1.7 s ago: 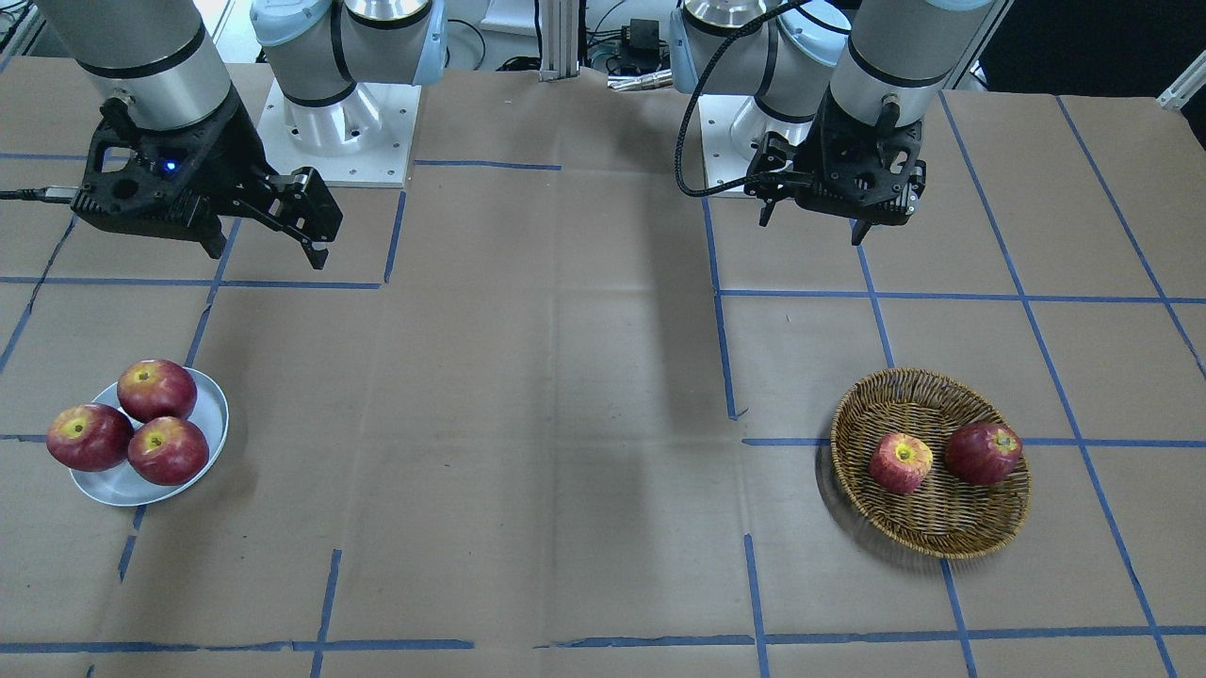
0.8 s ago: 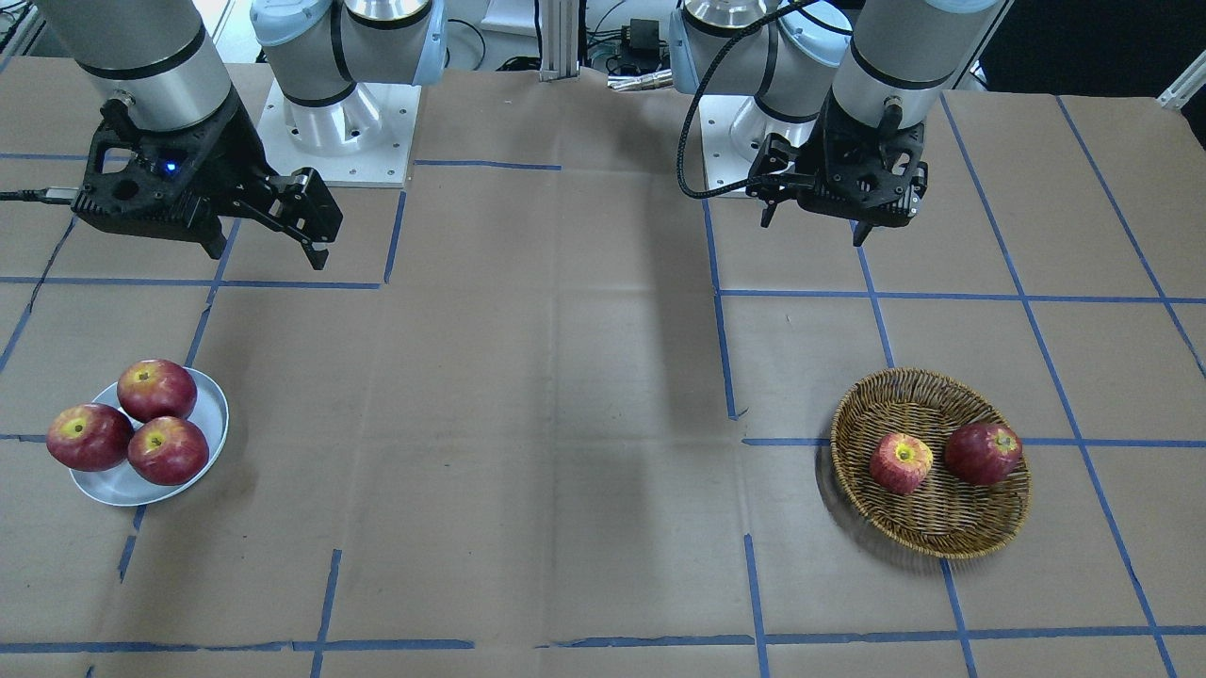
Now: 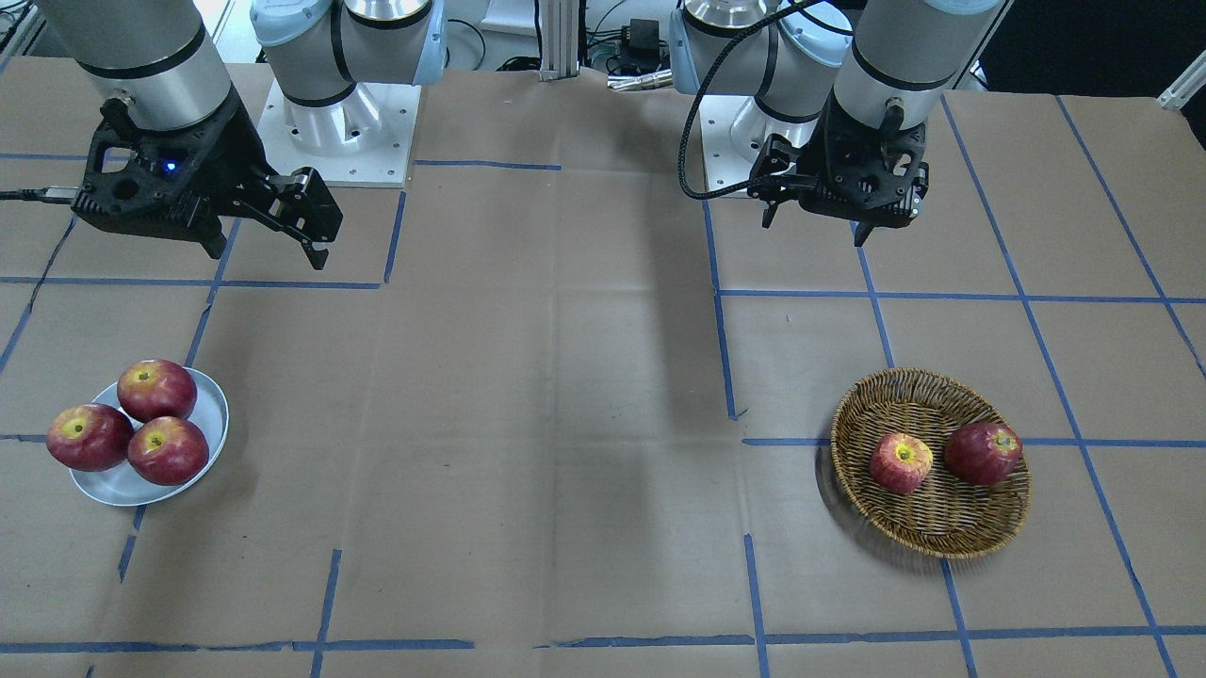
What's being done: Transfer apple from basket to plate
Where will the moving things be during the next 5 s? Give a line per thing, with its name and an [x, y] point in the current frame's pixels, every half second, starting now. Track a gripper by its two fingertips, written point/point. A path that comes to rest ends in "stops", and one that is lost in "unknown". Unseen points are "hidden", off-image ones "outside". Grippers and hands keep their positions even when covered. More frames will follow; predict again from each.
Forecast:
small red-yellow apple: [901, 461] [901, 461] [901, 461] [901, 461] [901, 461] [894, 459] [865, 451] [836, 442] [767, 438] [641, 442] [537, 444]
robot's left gripper: [851, 241]/[768, 224] [855, 254]/[774, 229] [910, 366]/[837, 332] [936, 451]/[869, 412] [929, 469]/[866, 429] [921, 477]/[860, 436] [909, 478]/[859, 444] [897, 465]/[857, 445] [770, 439]/[727, 427] [616, 435]/[575, 430] [553, 447]/[513, 442]

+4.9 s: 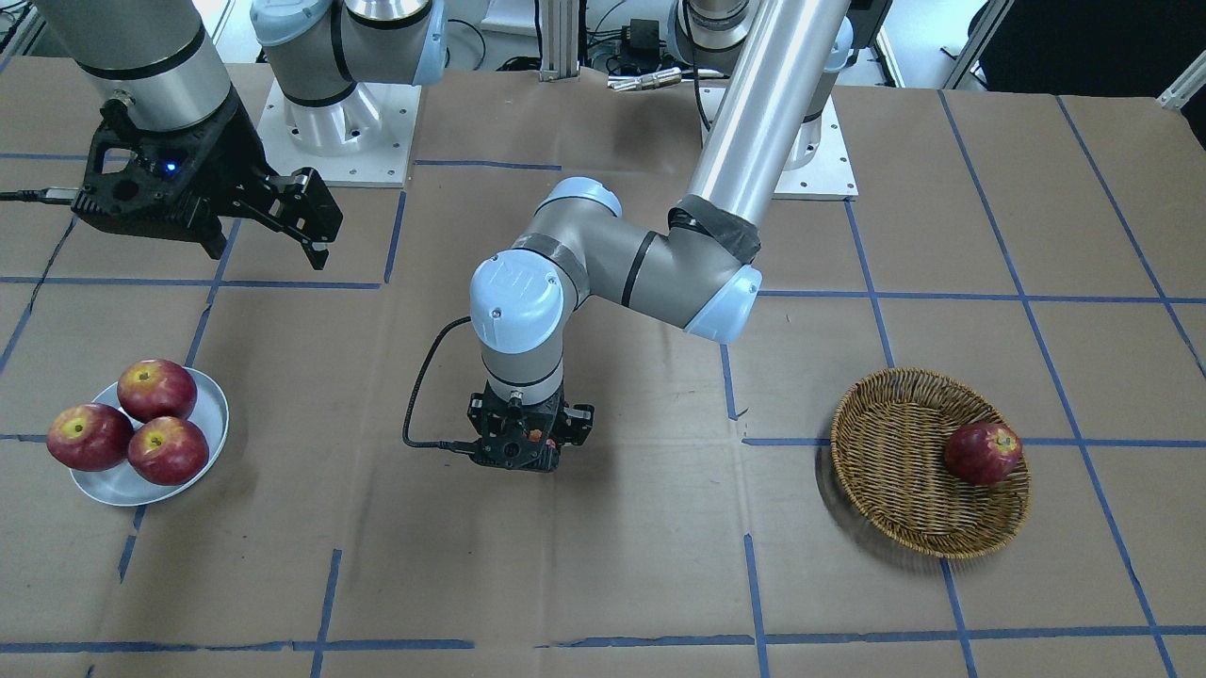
small red-yellow apple: [537, 444] [537, 444] [537, 444] [537, 444] [537, 444] [537, 444] [537, 444] hidden hidden hidden [394, 420]
robot's left gripper: [556, 447]/[516, 443] [553, 445]/[511, 440] [569, 433]/[500, 424] [716, 325]/[628, 312] [875, 201]/[781, 191] [902, 193]/[811, 184] [901, 193]/[810, 185] [887, 190]/[799, 182] stops
robot's right gripper: [319, 261]/[226, 252] [320, 261]/[226, 252] [319, 260]/[226, 251] [319, 261]/[226, 251] [345, 271]/[252, 263] [493, 335]/[406, 326] [560, 408]/[483, 398] [568, 449]/[497, 441] [565, 453]/[497, 445] [554, 454]/[509, 450] [498, 440]/[449, 436]

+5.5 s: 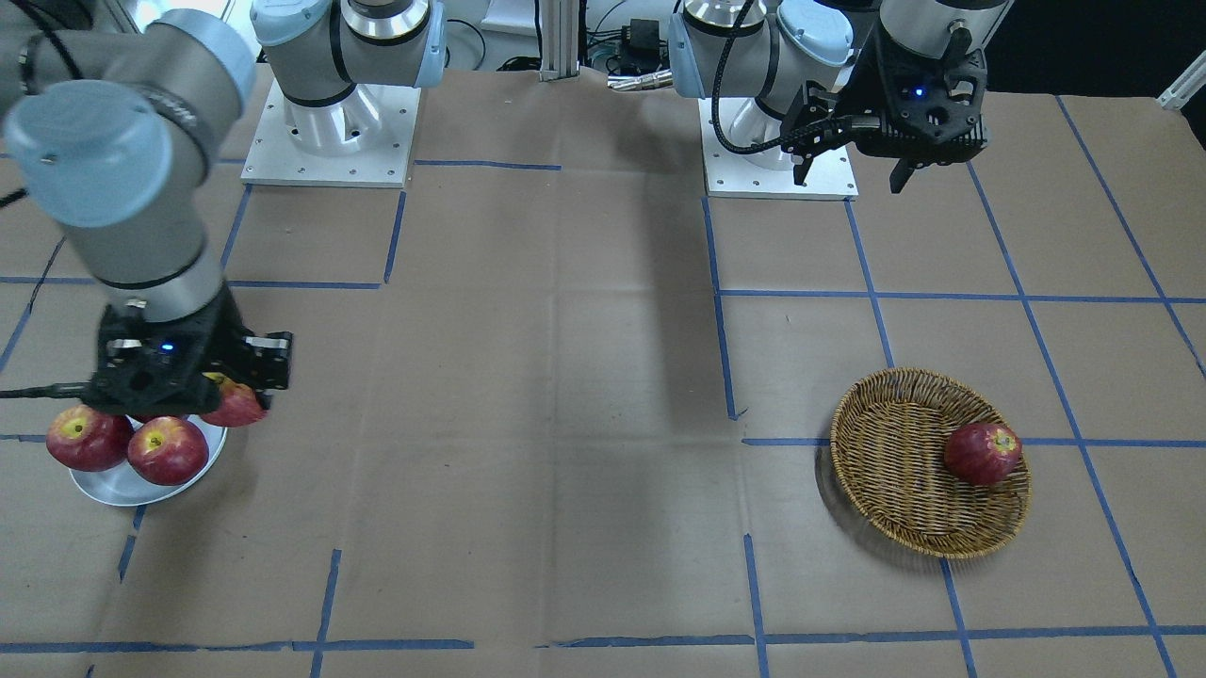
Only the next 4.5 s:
small red-yellow apple: [232, 397] [93, 381] [86, 389] [97, 401] [104, 405] stops
robot's right gripper: [275, 402]/[215, 402] [122, 379]/[62, 388] [123, 401]/[68, 411] [130, 408]/[76, 417] [137, 409]/[81, 419] [132, 403]/[44, 417] [149, 369]/[50, 378] [274, 285]/[179, 280] [318, 260]/[223, 250] [315, 265]/[220, 256]

